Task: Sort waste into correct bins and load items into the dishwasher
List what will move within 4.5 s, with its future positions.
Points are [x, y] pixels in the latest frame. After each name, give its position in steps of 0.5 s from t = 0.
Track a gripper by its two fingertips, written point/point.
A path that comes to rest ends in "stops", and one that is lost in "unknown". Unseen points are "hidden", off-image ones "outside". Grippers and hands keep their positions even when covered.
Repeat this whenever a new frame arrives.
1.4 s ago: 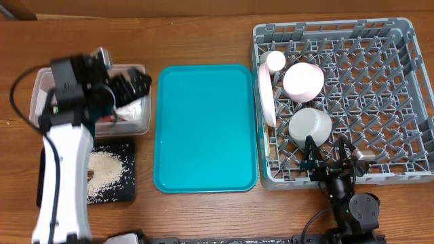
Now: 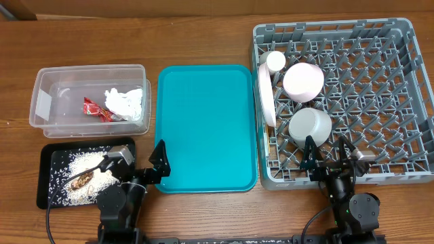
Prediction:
robot's left gripper: [133, 145]/[162, 142] [126, 141]/[162, 145] stops

